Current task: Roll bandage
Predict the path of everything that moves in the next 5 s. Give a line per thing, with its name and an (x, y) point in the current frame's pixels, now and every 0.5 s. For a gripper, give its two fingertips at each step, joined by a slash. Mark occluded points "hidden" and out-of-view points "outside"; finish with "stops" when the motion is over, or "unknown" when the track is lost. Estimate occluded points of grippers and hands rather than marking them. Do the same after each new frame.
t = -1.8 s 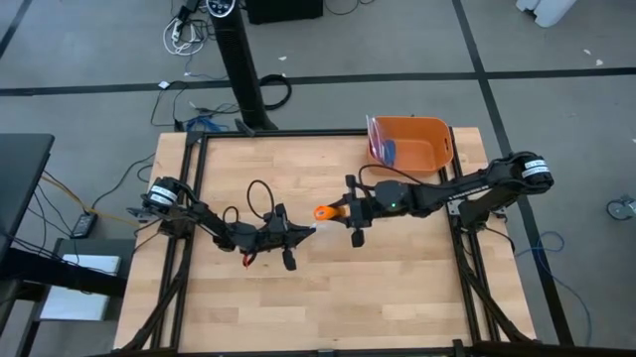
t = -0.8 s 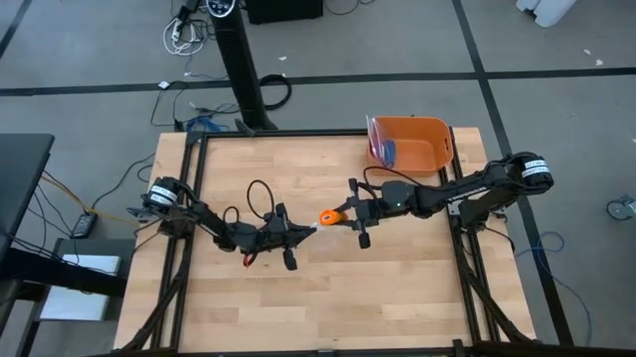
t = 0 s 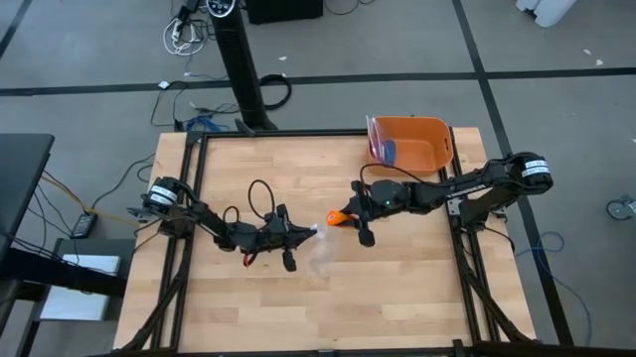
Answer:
orange bandage roll: (339, 218) (341, 223) (344, 228) (345, 231) (344, 225) (344, 223) (346, 224) (350, 222) (365, 238) (365, 242) (362, 247)
clear zip bag: (322, 250) (323, 253) (324, 257) (326, 260) (329, 259) (332, 258) (336, 257) (339, 255) (340, 262) (333, 261) (329, 263)
robot's left gripper: (316, 230)/(316, 230) (318, 236)/(318, 236) (319, 238)/(319, 238) (319, 240)/(319, 240) (319, 241)/(319, 241) (319, 240)/(319, 240) (319, 240)/(319, 240) (319, 240)/(319, 240) (327, 243)/(327, 243) (328, 242)/(328, 242) (331, 246)/(331, 246)
robot's right gripper: (336, 224)/(335, 218) (338, 226)/(337, 221) (341, 240)/(339, 234) (343, 234)/(342, 228) (342, 226)/(342, 220) (342, 230)/(342, 224) (345, 228)/(345, 222) (349, 227)/(349, 221) (358, 242)/(357, 236) (358, 246)/(357, 240) (355, 253)/(354, 248)

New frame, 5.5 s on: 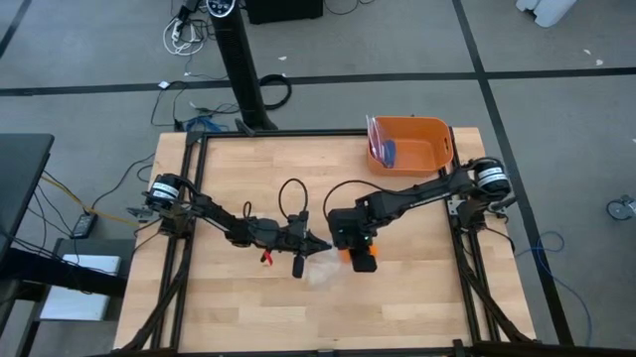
orange bandage roll: (359, 253) (355, 255) (353, 256) (352, 254) (346, 251) (340, 252) (340, 248) (339, 249) (339, 249) (338, 250) (333, 255)
robot's left gripper: (331, 246)/(331, 246) (331, 247)/(331, 247) (331, 252)/(331, 252) (329, 254)/(329, 254) (329, 255)/(329, 255) (322, 256)/(322, 256) (322, 255)/(322, 255) (321, 257)/(321, 257) (321, 258)/(321, 258) (320, 257)/(320, 257) (317, 256)/(317, 256)
robot's right gripper: (353, 260)/(352, 255) (347, 263)/(346, 256) (346, 265)/(345, 256) (345, 268)/(344, 253) (341, 261)/(338, 244) (353, 239)/(350, 219) (355, 251)/(353, 235) (362, 252)/(361, 241) (354, 258)/(352, 247) (345, 256)/(344, 252) (352, 253)/(352, 253)

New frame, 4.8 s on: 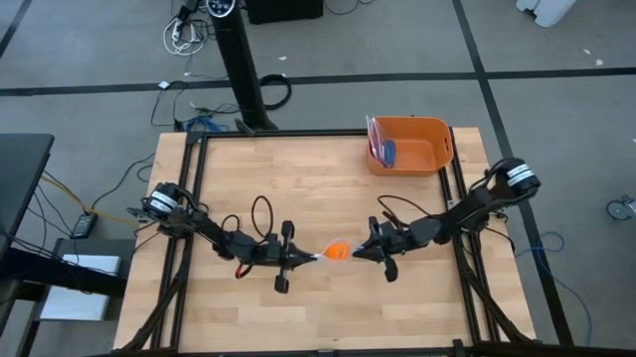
clear zip bag: (334, 261) (334, 256) (337, 255) (342, 254) (341, 254) hidden hidden hidden hidden hidden (346, 252)
robot's left gripper: (317, 259)/(317, 259) (318, 255)/(318, 255) (318, 254)/(318, 254) (319, 254)/(319, 254) (326, 261)/(326, 261) (340, 260)/(340, 260) (347, 254)/(347, 254) (348, 253)/(348, 253) stops
robot's right gripper: (351, 254)/(351, 254) (348, 255)/(348, 255) (359, 255)/(359, 252) (349, 257)/(349, 243) (337, 253)/(337, 250) (342, 259)/(342, 249) (352, 254)/(352, 248) (352, 256)/(352, 250) (352, 252)/(352, 251) (361, 251)/(361, 249) (370, 252)/(370, 251)

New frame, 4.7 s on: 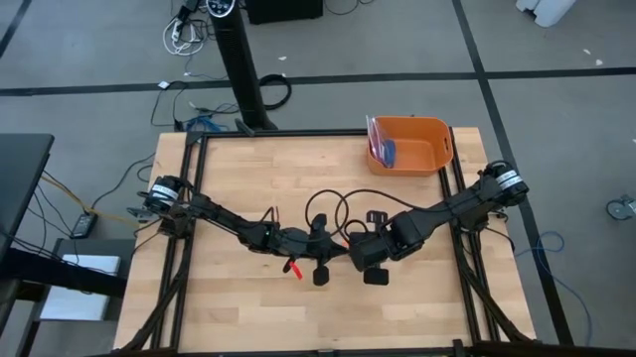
orange bandage roll: (345, 254) (344, 255) (345, 255) (346, 255) (347, 255) (347, 256) (349, 257) (350, 258) (361, 217) (373, 176) (383, 152)
clear zip bag: (346, 252) (346, 252) (347, 252) (348, 253) (348, 253) (349, 254) (350, 254) (351, 255) (367, 213) (384, 172) (395, 147)
robot's left gripper: (349, 251)/(349, 251) (348, 248)/(348, 248) (348, 247)/(348, 247) (348, 247)/(348, 247) (347, 245)/(347, 245) (346, 245)/(346, 245) (346, 248)/(346, 248) (346, 247)/(346, 247) (332, 224)/(333, 228) (308, 211)/(314, 219) (321, 226)/(323, 233)
robot's right gripper: (366, 251)/(366, 250) (373, 252)/(373, 250) (379, 253)/(379, 251) (384, 255)/(384, 253) (391, 257)/(391, 255) (393, 264)/(394, 254) (367, 249)/(368, 237) (362, 254)/(362, 250) (363, 245)/(363, 245) (377, 185)/(377, 185) (403, 133)/(403, 133)

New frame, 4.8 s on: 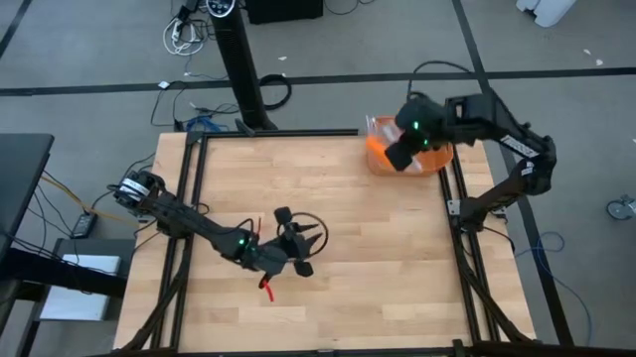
orange bandage roll: (380, 152) (389, 152) (398, 153) (405, 154) (403, 153) (401, 153) (400, 154) hidden hidden hidden hidden
orange plastic bin: (409, 145) (409, 145) (409, 145) (409, 145) (409, 145) (409, 145) (409, 145) (409, 145) (405, 145) (387, 146) (375, 148)
bagged blue bandage roll: (383, 146) (383, 146) (383, 146) (383, 146) (383, 146) (383, 146) (383, 146) (382, 146) (377, 146) (360, 150) (350, 155)
robot's right gripper: (398, 144)/(398, 144) (408, 122)/(408, 122) (419, 132)/(419, 132) (409, 142)/(409, 142) (393, 143)/(394, 142) (390, 134)/(399, 129) (387, 147)/(395, 138) (376, 170)/(381, 161) (375, 166)/(378, 161) (356, 163)/(357, 163) (340, 157)/(340, 156)

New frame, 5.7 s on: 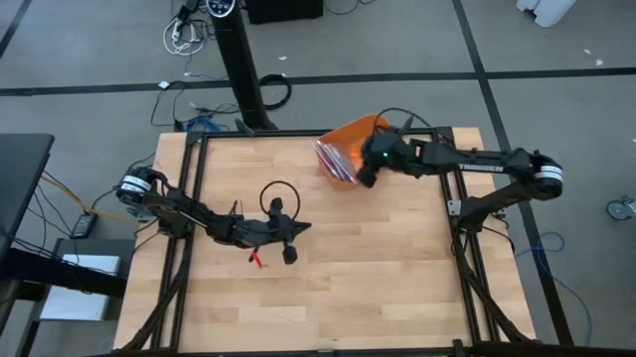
clear zip bag: (348, 157) (344, 157) (340, 158) (336, 157) (344, 145) stops
bagged blue bandage roll: (336, 163) (332, 163) (329, 163) (325, 161) (331, 144) stops
robot's left gripper: (312, 225)/(312, 226) (314, 219)/(314, 219) (321, 205)/(321, 206) (332, 186)/(332, 186) (323, 169)/(323, 169) (314, 192)/(314, 192) (271, 207)/(271, 207) (261, 211)/(261, 212) (259, 216)/(259, 217) (247, 200)/(247, 201) (249, 201)/(249, 201)
robot's right gripper: (355, 158)/(360, 151) (403, 150)/(403, 149) (379, 176)/(379, 176) (369, 184)/(369, 184) (371, 184)/(371, 184) (360, 202)/(360, 202) (378, 212)/(378, 212) (401, 204)/(401, 203) (401, 208)/(401, 208) (400, 204)/(400, 204) (396, 204)/(396, 204)

